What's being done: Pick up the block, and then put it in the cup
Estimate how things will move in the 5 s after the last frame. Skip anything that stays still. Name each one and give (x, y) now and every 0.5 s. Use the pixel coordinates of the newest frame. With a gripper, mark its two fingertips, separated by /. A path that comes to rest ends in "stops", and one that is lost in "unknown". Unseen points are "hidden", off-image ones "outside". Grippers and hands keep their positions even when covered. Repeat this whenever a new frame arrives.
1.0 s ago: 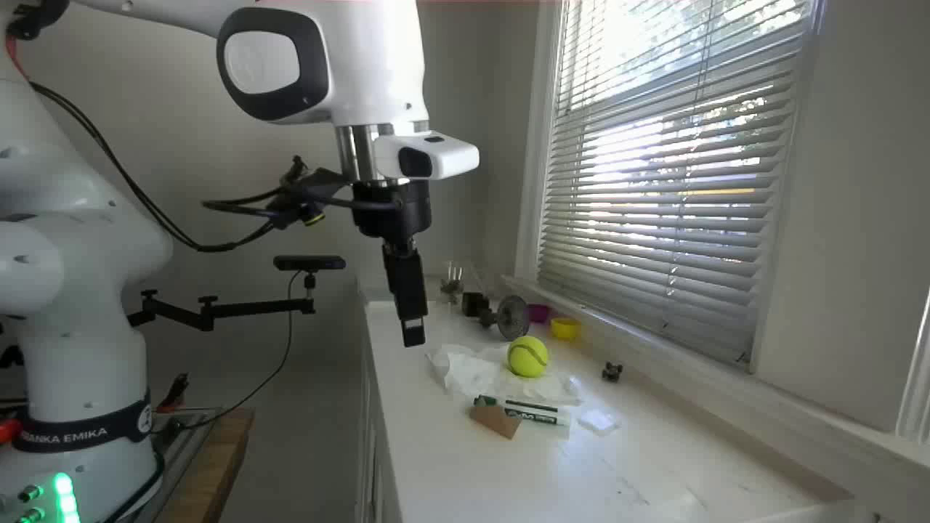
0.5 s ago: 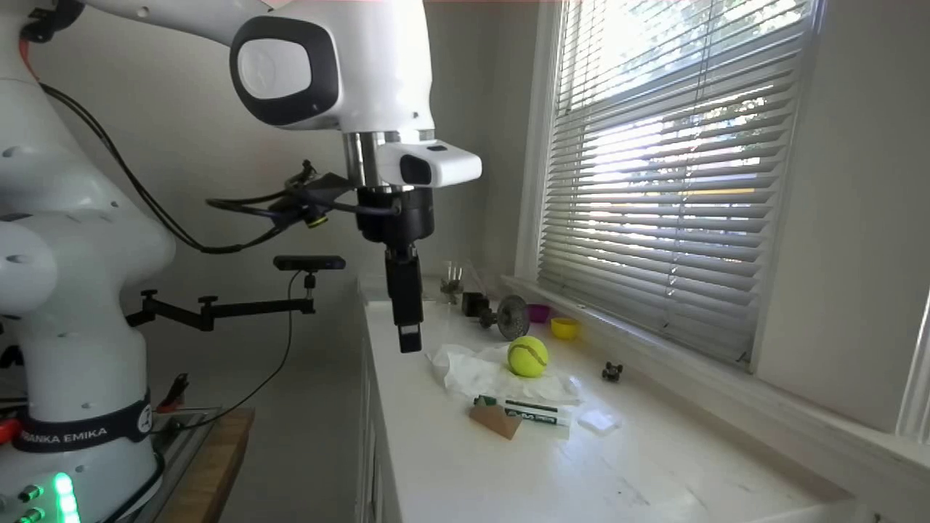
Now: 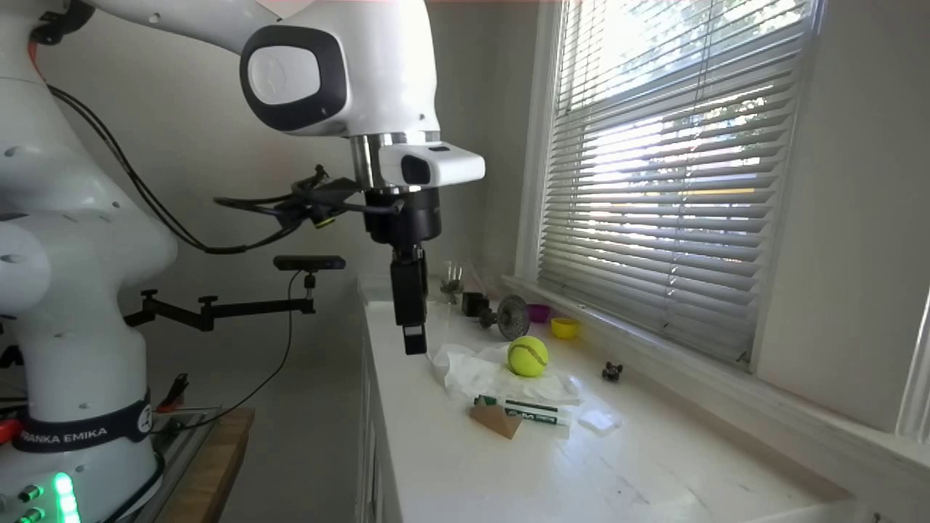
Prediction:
brown wooden block: (496, 420) (496, 420) (496, 420) (495, 421) (492, 414) (488, 395) (471, 364) (457, 323) (458, 283) (459, 242) (456, 223)
gripper: (415, 353)/(418, 319) (420, 382)/(446, 351) (460, 418)/(505, 391) (476, 445)/(519, 436) (491, 438)/(508, 436) (492, 434)/(508, 431) (480, 374)/(493, 368) (469, 359)/(481, 353) (503, 284)/(508, 278) (483, 232)/(483, 227) (478, 228)/(477, 223)

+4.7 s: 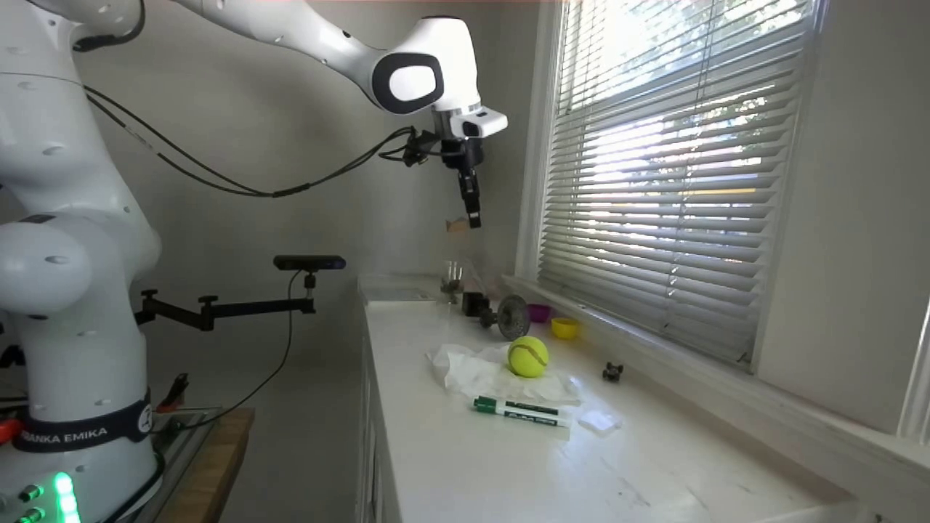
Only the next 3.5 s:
brown wooden block: (459, 224) (453, 223) (437, 220) (451, 238) (447, 247) (447, 257) (449, 268) (450, 278)
gripper: (477, 227)/(476, 223) (475, 228)/(474, 223) (449, 218)/(446, 215) (466, 239)/(462, 235) (461, 248)/(457, 245) (461, 249)/(456, 246) (469, 248)/(462, 244) (485, 238)/(471, 228)

